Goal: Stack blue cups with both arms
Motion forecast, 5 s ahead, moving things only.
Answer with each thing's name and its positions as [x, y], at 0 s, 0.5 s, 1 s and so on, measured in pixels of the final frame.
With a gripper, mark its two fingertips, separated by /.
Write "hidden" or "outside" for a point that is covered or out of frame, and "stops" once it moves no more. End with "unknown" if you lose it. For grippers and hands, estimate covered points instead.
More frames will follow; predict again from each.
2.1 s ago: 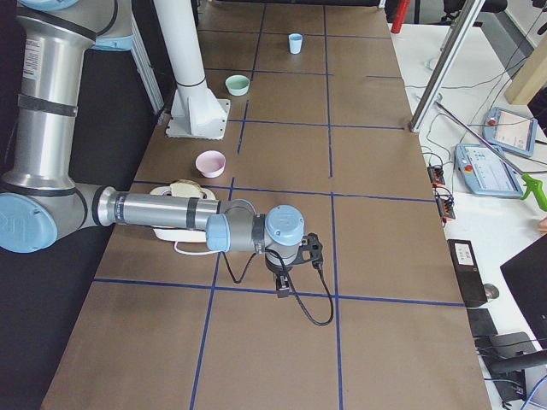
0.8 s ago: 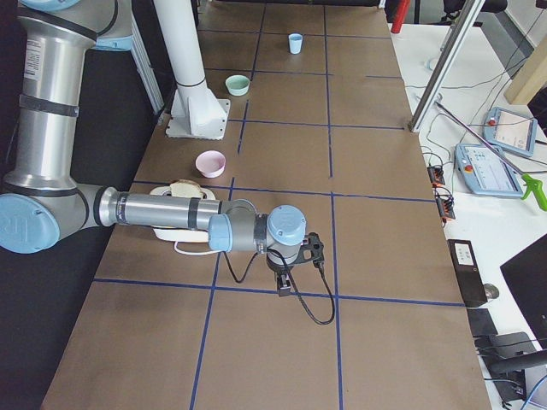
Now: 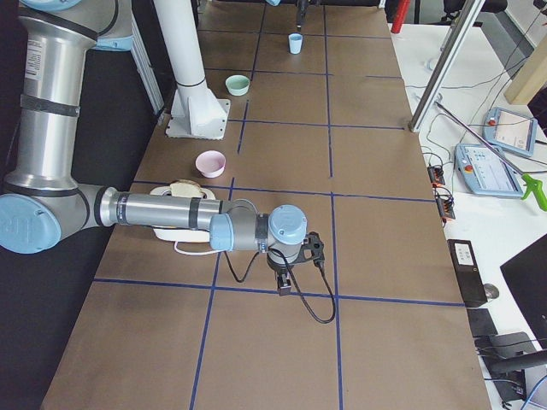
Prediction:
light blue cup: [295, 44] [294, 44] [293, 44] [295, 46] [300, 59] [302, 88] [300, 107] [297, 117] stops
robot's left gripper: [301, 24]/[298, 31] [297, 30]/[294, 37] [293, 37]/[291, 42] [294, 42]/[294, 42] [306, 48]/[306, 48] [303, 82]/[303, 82] [300, 110]/[299, 110] [298, 111]/[298, 113] [301, 90]/[299, 100] [306, 48]/[301, 57] [310, 6]/[305, 13]

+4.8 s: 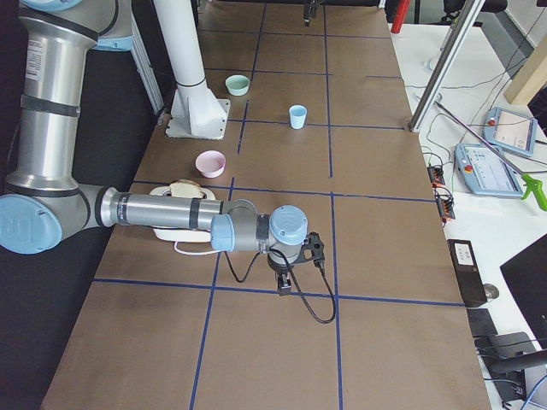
light blue cup: hidden hidden hidden [289, 223] [289, 223] [289, 223] [294, 201] [301, 172] [306, 140] [303, 105] [301, 109]
robot's left gripper: [312, 17]/[306, 25] outside outside stops
robot's right gripper: [276, 260]/[281, 289] [276, 260]/[281, 289] [284, 250]/[290, 277] [296, 219]/[299, 243] [294, 215]/[297, 238] [288, 223]/[291, 245] [290, 226]/[291, 232] [299, 200]/[299, 201] [305, 140]/[305, 140] [300, 108]/[300, 109] [296, 107]/[296, 108]

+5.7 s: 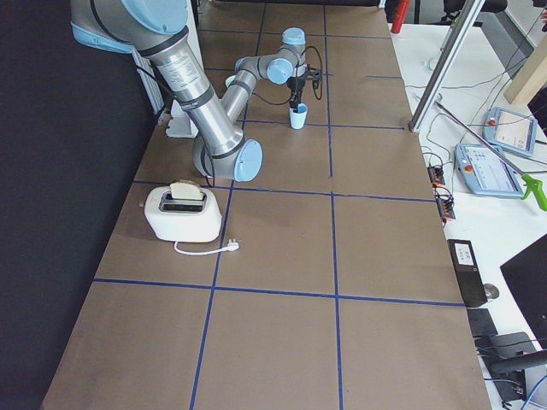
robot's right gripper: [298, 105]/[296, 113] [315, 115]/[313, 131] [321, 168]/[325, 189] [294, 229]/[301, 256] [272, 253]/[275, 282] [271, 253]/[274, 282] [271, 253]/[274, 282] [270, 254]/[274, 282] [272, 260]/[276, 289] stops

